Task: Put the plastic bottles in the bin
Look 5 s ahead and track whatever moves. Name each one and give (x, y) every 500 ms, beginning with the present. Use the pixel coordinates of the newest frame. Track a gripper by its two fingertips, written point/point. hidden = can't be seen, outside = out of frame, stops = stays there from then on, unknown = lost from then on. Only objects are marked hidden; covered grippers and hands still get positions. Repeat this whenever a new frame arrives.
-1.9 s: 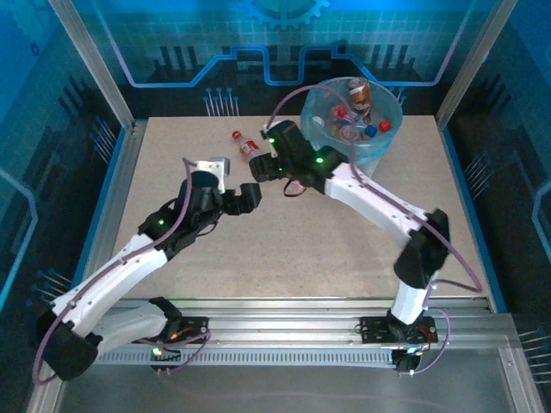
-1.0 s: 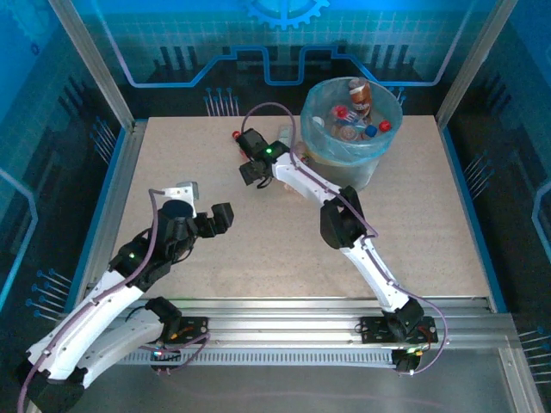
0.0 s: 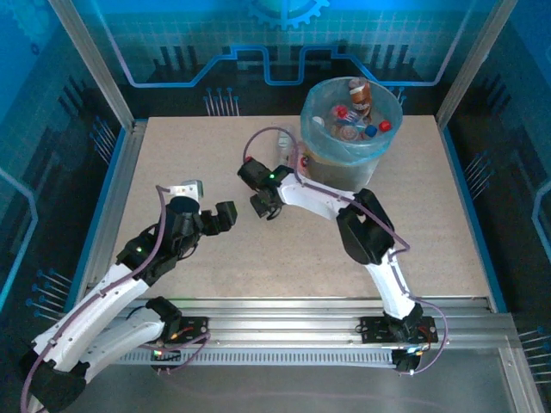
cola bottle with red label: (262, 186) (274, 200) (270, 206) (268, 204) (259, 147) (335, 69) (338, 87) (337, 106) (341, 112) stops
robot's left gripper: (199, 209)/(229, 204) (205, 203)/(236, 199) (205, 202)/(235, 198) (204, 201)/(234, 197) (207, 181)/(237, 178) (237, 156)/(267, 156) (240, 157)/(269, 157) stops
robot's right gripper: (264, 207)/(278, 199) (269, 230)/(289, 218) (252, 206)/(277, 194) (261, 207)/(276, 200) (258, 158)/(275, 151) (327, 77)/(346, 74) (334, 94)/(353, 90) (339, 105)/(366, 100) (338, 106)/(363, 102) (333, 112)/(351, 110) (334, 128)/(360, 125)

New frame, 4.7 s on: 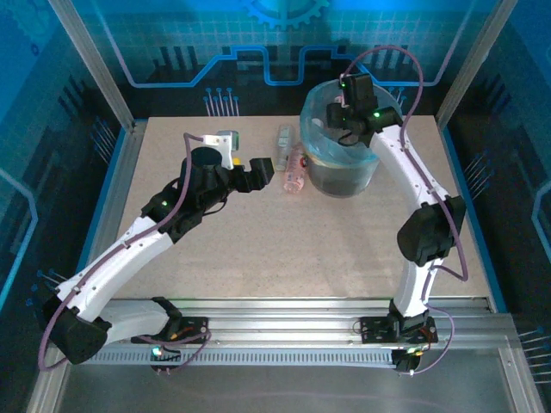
cola bottle with red label: (343, 114) (339, 114) (334, 115) (331, 116) (331, 116) (331, 116) (341, 112) (346, 111) stops
pink bottle: (295, 169) (294, 169) (293, 169) (293, 169) (293, 169) (293, 169) (296, 169) (297, 169) (297, 167) (303, 143) (343, 93)
bin with blue liner: (349, 136) (347, 138) (346, 140) (345, 142) (346, 142) (346, 141) (354, 139) (359, 137) stops
robot's left gripper: (240, 161)/(269, 161) (240, 160)/(269, 160) (237, 160)/(266, 160) (239, 163)/(268, 164) (227, 175)/(257, 175) (204, 194)/(237, 194) (202, 196)/(236, 195) (204, 196)/(237, 196) (204, 196)/(237, 196) (204, 183)/(236, 182) (259, 154)/(291, 159)
robot's right gripper: (334, 115)/(354, 113) (334, 120)/(355, 118) (330, 120)/(344, 118) (325, 129)/(350, 123) (306, 125)/(334, 117) (268, 174)/(294, 164) (282, 172)/(309, 165) (286, 179)/(312, 172) (288, 185)/(304, 181) (277, 165)/(295, 159) (344, 111)/(365, 109)

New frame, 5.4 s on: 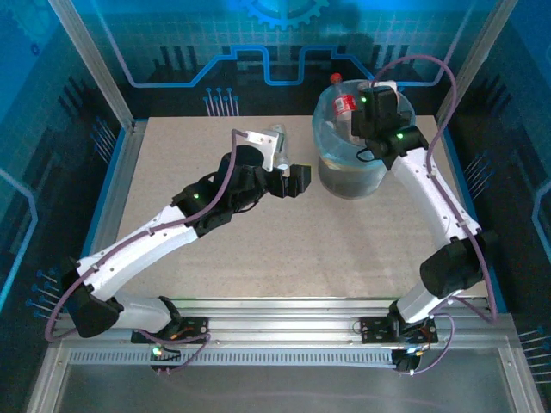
pink bottle: (370, 112) (373, 114) (376, 116) (378, 119) stops
clear bottle with white cap: (280, 146) (280, 146) (280, 146) (280, 146) (280, 146) (279, 147) (278, 148) (280, 161) (280, 177) (278, 189) (276, 201)
robot's left gripper: (275, 159)/(307, 167) (270, 160)/(302, 168) (269, 162)/(301, 171) (252, 163)/(287, 171) (218, 169)/(254, 172) (209, 170)/(243, 170) (218, 172)/(251, 173) (216, 171)/(248, 169) (208, 172)/(241, 170) (206, 179)/(238, 175) (201, 182)/(233, 178)
robot's right gripper: (365, 118)/(397, 119) (367, 118)/(390, 119) (369, 124)/(393, 127) (347, 106)/(383, 107) (272, 123)/(302, 114) (261, 161)/(284, 152) (274, 169)/(290, 165) (280, 178)/(289, 176) (282, 227)/(294, 222) (262, 212)/(289, 201) (262, 200)/(281, 191)

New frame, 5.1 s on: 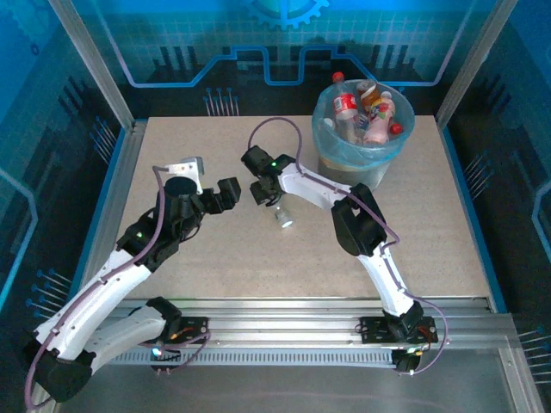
cola bottle with red label: (346, 108) (346, 108) (345, 109) (349, 110) (353, 110) (355, 109) (354, 109) (354, 115) (358, 120) (361, 123) (364, 124)
pink bottle: (380, 120) (380, 120) (380, 120) (380, 120) (381, 120) (381, 120) (379, 121) (381, 125) (393, 127) (401, 127) (401, 127)
clear bottle with white cap: (275, 203) (279, 165) (362, 90) (342, 107) (339, 110) (337, 111) (334, 113) (334, 120) (339, 127) stops
robot's left gripper: (202, 184)/(233, 179) (209, 180)/(238, 176) (271, 166)/(302, 172) (271, 166)/(302, 172) (269, 165)/(301, 171) (269, 165)/(301, 171) (266, 164)/(298, 171) (264, 164)/(297, 171) (266, 166)/(299, 172) stops
robot's right gripper: (262, 196)/(278, 189) (263, 158)/(278, 151) (357, 70)/(378, 72) (337, 94)/(354, 94) (335, 105)/(358, 105) (345, 74)/(375, 76) (319, 59)/(343, 59) (324, 87)/(340, 86) (324, 104)/(344, 102) (319, 98)/(349, 95) (372, 120)/(403, 121)

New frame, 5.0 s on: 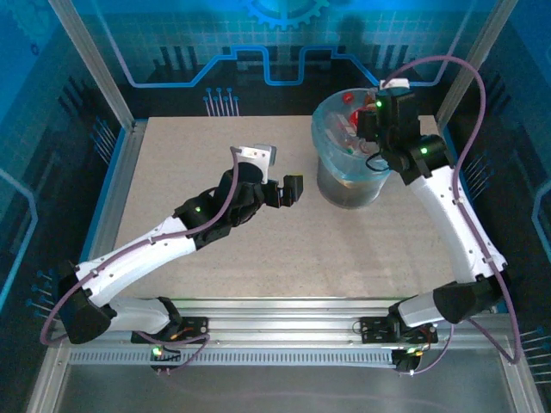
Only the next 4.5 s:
robot's left gripper: (265, 169)/(297, 176) (269, 171)/(300, 177) (269, 171)/(301, 177) (266, 169)/(299, 176) (176, 181)/(210, 175) (166, 205)/(197, 202) (182, 192)/(211, 195) (184, 196)/(213, 198) (175, 196)/(204, 194) (175, 196)/(204, 194)
robot's right gripper: (369, 116)/(400, 117) (393, 134)/(422, 139) (378, 132)/(403, 135) (378, 123)/(412, 129) (400, 182)/(431, 189) (357, 206)/(383, 200) (356, 199)/(383, 195) (359, 194)/(388, 191) stops

